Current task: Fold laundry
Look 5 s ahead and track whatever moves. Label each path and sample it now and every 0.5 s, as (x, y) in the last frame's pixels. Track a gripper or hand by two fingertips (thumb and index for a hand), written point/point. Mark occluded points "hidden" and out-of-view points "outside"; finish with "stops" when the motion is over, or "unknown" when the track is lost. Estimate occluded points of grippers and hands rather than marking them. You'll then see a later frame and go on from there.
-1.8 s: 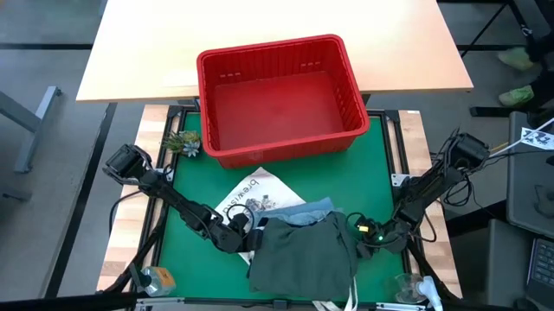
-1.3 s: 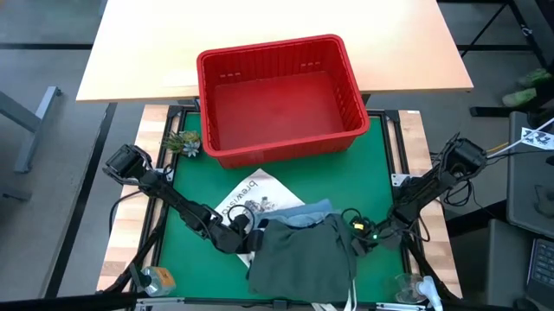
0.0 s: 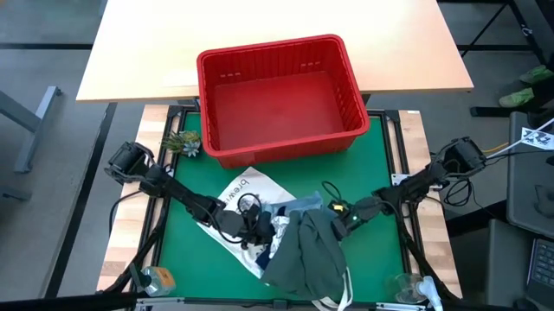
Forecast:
stack of folded clothes: (304, 247) (303, 244) (303, 239) (302, 231) (303, 223) (306, 211) (307, 196) (309, 181) (310, 166) (314, 155) (318, 146)
robot's left gripper: (281, 240)/(281, 240) (288, 231)/(288, 231) (292, 223)/(292, 223) (293, 218)/(293, 218) (295, 207)/(295, 207) (295, 195)/(295, 195) (296, 182)/(296, 182) (294, 169)/(294, 169) (292, 151)/(292, 151) (292, 137)/(292, 137) (299, 131)/(299, 131)
robot's right gripper: (318, 240)/(318, 240) (310, 234)/(310, 234) (306, 229)/(306, 229) (309, 225)/(309, 225) (308, 215)/(308, 215) (310, 203)/(310, 203) (310, 187)/(310, 187) (307, 172)/(307, 172) (305, 151)/(305, 151) (306, 141)/(306, 141) (307, 136)/(307, 136)

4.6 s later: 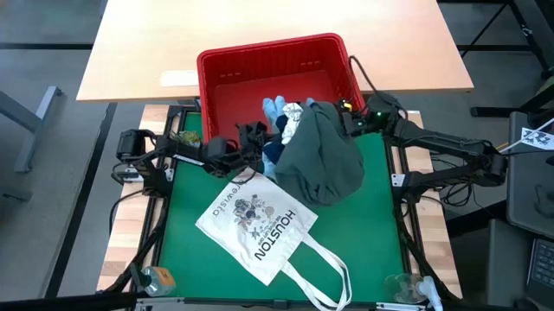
stack of folded clothes: (315, 153) (319, 144) (315, 131) (313, 115) (306, 94) (297, 79) (291, 96) (290, 102) (289, 103) (287, 103) (284, 103)
hand on the right: outside outside outside outside outside (329, 305)/(348, 300) (318, 290)/(334, 282) (311, 280)/(327, 272) (314, 271)/(330, 265) (321, 262)/(337, 257) (323, 253)/(339, 248)
robot's left gripper: (293, 135)/(293, 135) (299, 129)/(299, 129) (296, 117)/(296, 117) (292, 100)/(292, 100) (287, 80)/(287, 80) (279, 72)/(279, 72) (272, 102)/(272, 102) (261, 112)/(262, 112) (256, 112)/(259, 111) (251, 104)/(254, 103) (243, 86)/(245, 85)
robot's right gripper: (306, 140)/(306, 140) (308, 134)/(308, 134) (309, 121)/(309, 121) (303, 105)/(303, 105) (299, 83)/(299, 83) (292, 67)/(292, 67) (289, 82)/(289, 82) (292, 87)/(292, 87) (293, 85)/(294, 85) (298, 74)/(300, 75) (299, 47)/(301, 47)

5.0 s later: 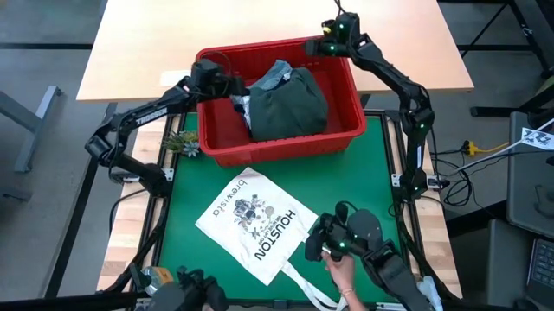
hand on the right: (323, 253)/(339, 248) (310, 300)/(321, 291) (311, 283)/(324, 275) (319, 263)/(331, 258) (327, 282)/(338, 276) outside outside (333, 287)/(344, 280) (337, 277)/(346, 270) (350, 286)/(360, 280) outside
robot's left gripper: (243, 86)/(245, 85) (260, 102)/(262, 102) (260, 114)/(263, 115) (254, 116)/(257, 117) (258, 94)/(260, 95) (248, 101)/(251, 102) (242, 112)/(244, 113) (250, 91)/(253, 92) (252, 98)/(254, 99) (250, 90)/(252, 91) (239, 93)/(240, 96)
robot's right gripper: (299, 47)/(301, 47) (281, 86)/(282, 84) (289, 91)/(291, 89) (297, 90)/(300, 87) (299, 71)/(302, 69) (298, 111)/(299, 108) (302, 118)/(303, 115) (302, 82)/(304, 78) (308, 82)/(310, 80) (313, 77)/(315, 75) (327, 89)/(328, 87)

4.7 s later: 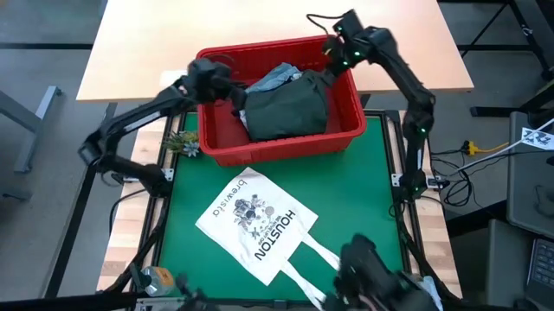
robot's left gripper: (247, 85)/(250, 86) (232, 112)/(234, 115) (229, 150)/(229, 153) (224, 169)/(223, 173) (222, 180)/(221, 184) (221, 185)/(220, 188) (222, 185)/(221, 189) (223, 184)/(221, 187) (221, 183)/(220, 186) (217, 180)/(216, 184) (215, 178)/(214, 181)
robot's right gripper: (320, 75)/(322, 72) (335, 107)/(335, 107) (337, 151)/(337, 150) (354, 163)/(354, 163) (350, 173)/(350, 172) stops

